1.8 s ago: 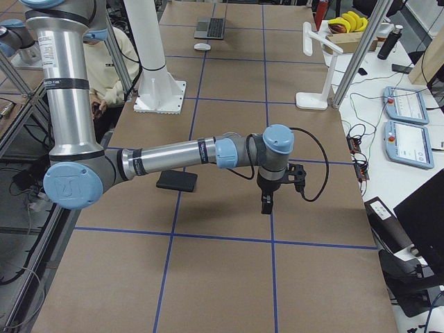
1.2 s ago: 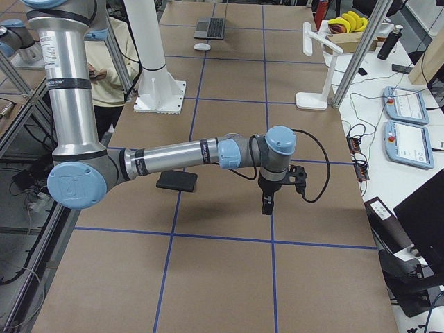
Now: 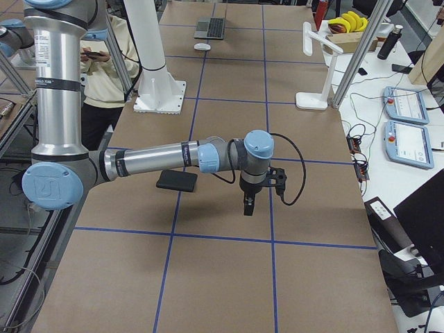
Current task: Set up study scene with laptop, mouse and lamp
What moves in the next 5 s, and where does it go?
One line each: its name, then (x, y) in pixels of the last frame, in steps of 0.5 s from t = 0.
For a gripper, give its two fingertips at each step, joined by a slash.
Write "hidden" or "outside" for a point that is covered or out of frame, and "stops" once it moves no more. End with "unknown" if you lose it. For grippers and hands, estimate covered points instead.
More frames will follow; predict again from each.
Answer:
grey laptop: (214, 26) (214, 26) (214, 26) (214, 26) (214, 26) (214, 25) (214, 25) (219, 26) (229, 28) (239, 32) (248, 47)
robot's left gripper: outside outside outside outside outside outside/(230, 0) (223, 1)/(230, 2) (233, 2)/(233, 2) outside outside outside

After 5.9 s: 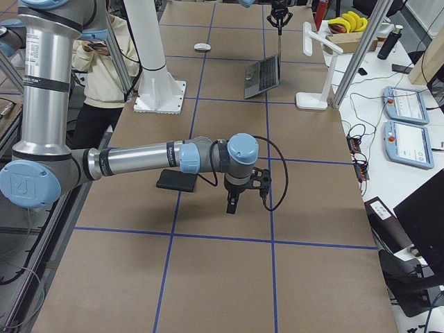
grey laptop: (264, 74) (271, 85) (276, 91) (278, 92) stops
robot's left gripper: (278, 35)/(279, 34) (283, 52)/(284, 52) (291, 60)/(292, 60) (290, 60)/(291, 60) (270, 51)/(283, 49) (251, 35)/(262, 35) (246, 21)/(252, 22) (248, 12)/(250, 15) (246, 9)/(247, 12) stops
robot's right gripper: (234, 188)/(231, 210) (227, 193)/(222, 215) (226, 194)/(221, 217) (226, 194)/(222, 216) (227, 194)/(222, 216) (227, 194)/(222, 216) (222, 188)/(216, 210) (204, 186)/(197, 207) (189, 178)/(183, 198) (182, 171)/(179, 189) (177, 175)/(176, 192)

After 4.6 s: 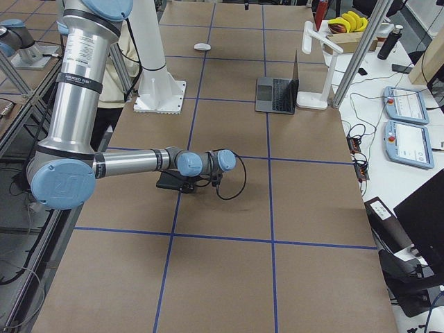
black mouse pad: (177, 180) (177, 180) (177, 180) (177, 179) (190, 168) (214, 147) (239, 125) (256, 112) (262, 112) (263, 118) (263, 124)
robot's left gripper: (246, 7)/(246, 10) (246, 6)/(246, 9) (246, 4)/(246, 7) (247, 3)/(246, 6) (247, 0)/(247, 3) outside stops
robot's right gripper: (181, 170)/(179, 189) (176, 176)/(175, 193) (171, 181)/(170, 195) (169, 183)/(169, 184) (177, 178)/(177, 178) (216, 148)/(216, 148) (240, 110)/(240, 111) (250, 103)/(250, 103) (254, 101)/(254, 101) (260, 95)/(260, 96) (263, 97)/(263, 104)

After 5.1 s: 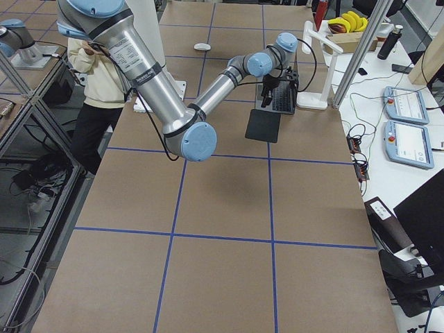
white computer mouse: (202, 46) (202, 46) (202, 46) (202, 46) (202, 46) (202, 46) (202, 46) (202, 46) (203, 46) (207, 46) (213, 47)
robot's left gripper: outside outside (242, 6)/(244, 11) (232, 22)/(234, 28) (220, 36)/(221, 43) (209, 42)/(209, 49) (204, 42)/(203, 50) (203, 42)/(201, 50) (203, 44)/(201, 49) (203, 44)/(201, 49) (208, 42)/(206, 46)
robot's right gripper: (262, 98)/(263, 108) (262, 118)/(263, 132) (263, 151)/(268, 166) (260, 167)/(268, 181) (256, 171)/(266, 186) (255, 172)/(265, 186) (256, 172)/(266, 187) stops

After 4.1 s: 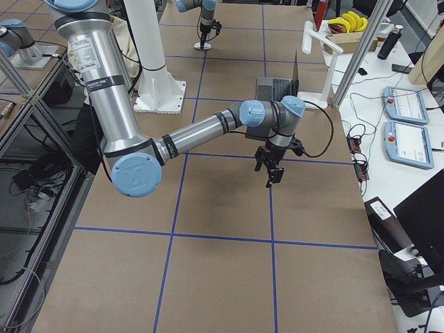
white computer mouse: (203, 46) (208, 47) (213, 47) (222, 52) (240, 65) (250, 72) hidden hidden hidden (255, 124) hidden
robot's left gripper: (203, 44)/(201, 49) (203, 44)/(201, 49) (209, 42)/(208, 46) (229, 54)/(227, 58) (245, 65)/(244, 69) (256, 81)/(256, 85) (256, 99)/(256, 104) (254, 112)/(254, 117) (253, 111)/(253, 118) (261, 95)/(262, 101) (267, 62)/(268, 67)
robot's right gripper: (257, 172)/(268, 187) (257, 172)/(268, 187) (258, 171)/(269, 186) (258, 166)/(267, 183) (259, 161)/(267, 179) (259, 158)/(266, 176) (257, 153)/(264, 172) (251, 154)/(258, 173) (252, 153)/(258, 172) (253, 155)/(260, 174) (262, 161)/(267, 179)

